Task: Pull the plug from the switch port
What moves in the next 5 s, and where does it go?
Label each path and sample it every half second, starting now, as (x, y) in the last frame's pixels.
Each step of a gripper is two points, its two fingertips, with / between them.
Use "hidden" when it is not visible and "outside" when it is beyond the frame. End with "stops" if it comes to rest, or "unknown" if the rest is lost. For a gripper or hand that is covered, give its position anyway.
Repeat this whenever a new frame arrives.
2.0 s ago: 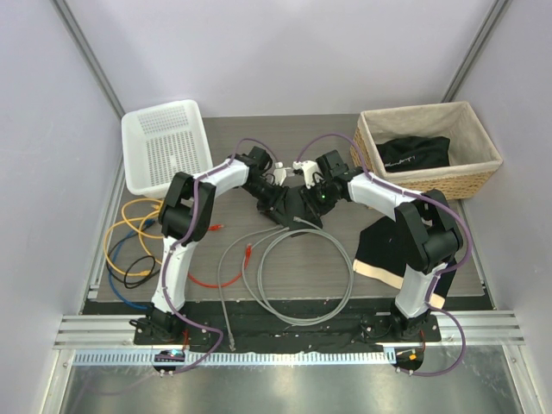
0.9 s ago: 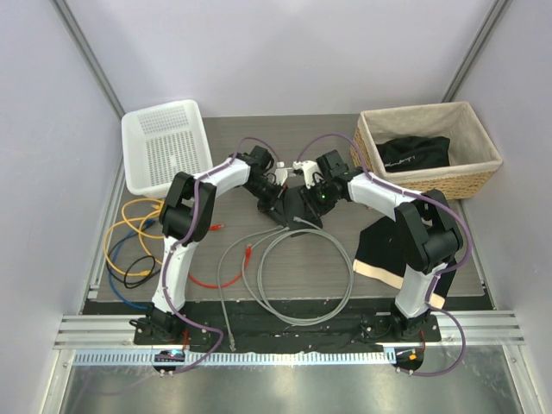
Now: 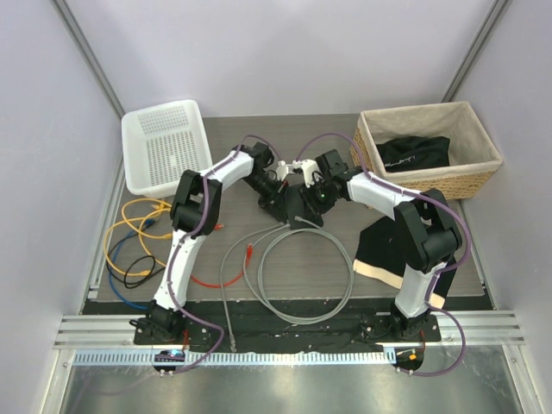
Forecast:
black network switch: (300, 206) (300, 206) (300, 206) (300, 206) (300, 206) (300, 206) (300, 206) (298, 205) (286, 195) stops
short gray cable: (233, 272) (233, 272) (216, 261) (171, 237) (152, 236) stops
robot's left gripper: (284, 221)/(285, 221) (282, 220)/(283, 220) (272, 208)/(272, 208) (225, 153)/(225, 154) (168, 179)/(181, 191) (255, 201)/(263, 205) (263, 207)/(269, 209) (267, 190)/(274, 194) (245, 179)/(255, 181) (259, 204)/(269, 201) (271, 214)/(279, 212)
robot's right gripper: (306, 217)/(311, 213) (306, 217)/(311, 213) (306, 217)/(311, 213) (303, 214)/(308, 210) (297, 209)/(302, 205) (306, 216)/(312, 211) (333, 231)/(338, 227) (326, 227)/(331, 223) (311, 190)/(316, 185) (303, 185)/(308, 181) (301, 203)/(306, 198)

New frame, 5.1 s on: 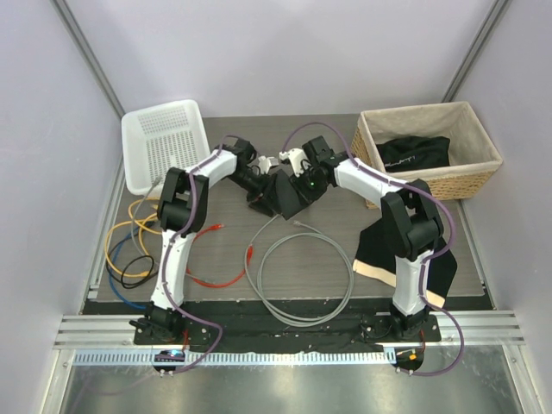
robot's right gripper: (302, 203)/(306, 199) (306, 220)/(311, 216) (305, 220)/(310, 216) (299, 214)/(304, 210) (298, 220)/(303, 217) (293, 212)/(298, 209) (292, 207)/(296, 204) stops

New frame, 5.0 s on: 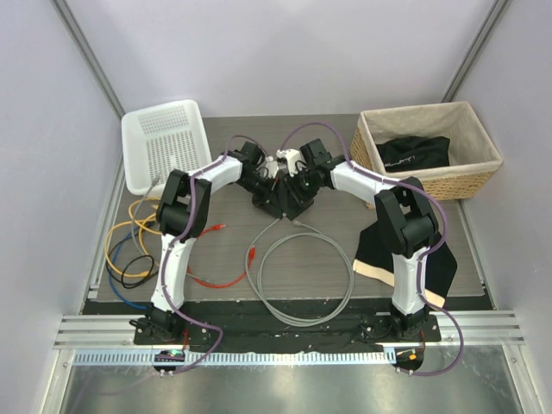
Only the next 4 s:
short gray cable: (150, 239) (150, 239) (150, 238) (149, 235) (149, 235) (149, 235) (149, 235) (106, 222) (103, 224)
coiled gray cable: (300, 274) (300, 274) (281, 262) (268, 259) (268, 261) (269, 263) (269, 265) (222, 256) (208, 251)
red cable: (216, 261) (216, 261) (210, 258) (199, 257) (198, 257) (198, 257) (198, 257) (161, 242) (146, 241)
yellow cable: (136, 234) (136, 234) (136, 234) (136, 234) (136, 234) (136, 234) (136, 234) (132, 234) (116, 231)
black cable: (133, 268) (133, 268) (133, 268) (133, 268) (133, 268) (133, 268) (133, 268) (122, 269) (112, 266)
robot's left gripper: (280, 217)/(280, 217) (279, 218)/(279, 218) (247, 203)/(247, 203) (187, 137)/(208, 152) (223, 219)/(242, 231) (226, 223)/(246, 235) (230, 222)/(248, 240) (202, 213)/(222, 232) (200, 178)/(221, 195)
robot's right gripper: (290, 206)/(295, 202) (290, 206)/(294, 202) (290, 206)/(295, 202) (290, 204)/(295, 200) (295, 208)/(299, 204) (296, 211)/(301, 206) (305, 216)/(310, 212) (312, 218)/(317, 215) (310, 195)/(318, 190)

